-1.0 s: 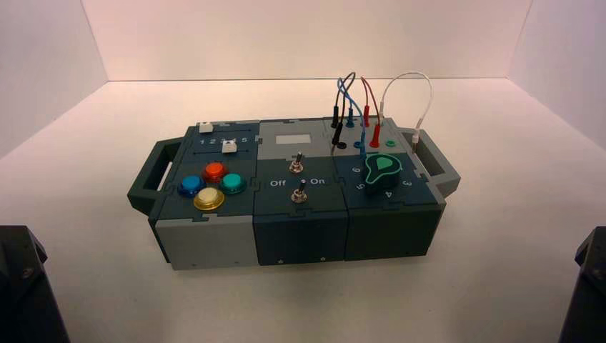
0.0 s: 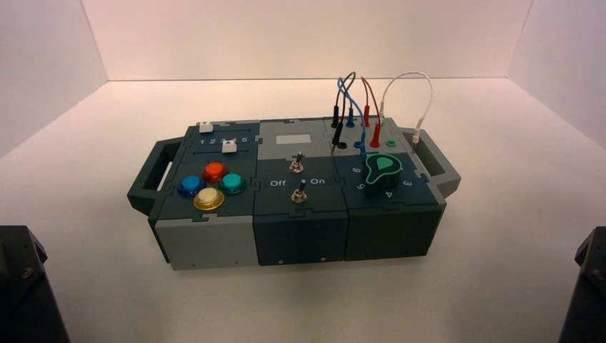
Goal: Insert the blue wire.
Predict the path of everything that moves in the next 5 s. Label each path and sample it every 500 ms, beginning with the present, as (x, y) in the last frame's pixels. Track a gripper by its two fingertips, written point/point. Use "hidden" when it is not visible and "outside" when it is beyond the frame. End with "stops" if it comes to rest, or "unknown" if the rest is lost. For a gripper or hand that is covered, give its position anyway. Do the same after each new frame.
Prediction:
robot's left gripper: outside outside (131, 20)/(131, 20) (143, 28)/(143, 28) (143, 29)/(144, 29) (143, 27)/(143, 27) (143, 26)/(143, 26) (143, 22)/(143, 22) (142, 22)/(142, 22) (141, 18)/(141, 18) (140, 17)/(141, 17)
robot's right gripper: outside (471, 4)/(489, 9) (407, 61)/(461, 67) (368, 101)/(422, 101) (348, 121)/(407, 118) (344, 135)/(401, 129) (339, 142)/(394, 135) (342, 146)/(392, 140) (333, 153)/(382, 145) (336, 153)/(382, 146) (358, 150)/(368, 148)

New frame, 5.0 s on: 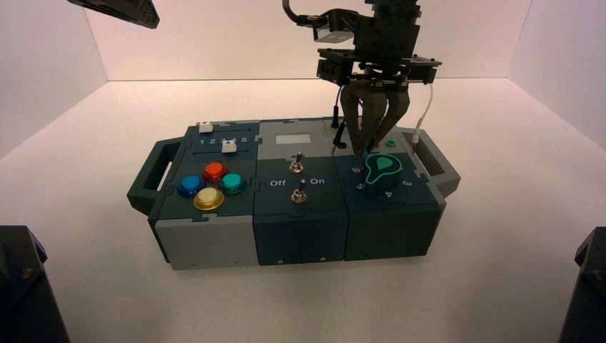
blue wire: (356, 113) (352, 102) (351, 100) (352, 100) (354, 99) (353, 99) (353, 100) (354, 102) (354, 105) stops
robot's left gripper: (140, 17)/(141, 17) (141, 18)/(141, 18) (162, 35)/(162, 35) (187, 66)/(187, 66) stops
robot's right gripper: (358, 150)/(368, 148) (351, 123)/(362, 121) (356, 122)/(366, 120) (351, 124)/(361, 122) (358, 122)/(368, 120) (355, 121)/(365, 119) (355, 125)/(365, 123) (354, 129)/(364, 127) (353, 137)/(363, 134) (351, 142)/(361, 139) (337, 139)/(374, 131)

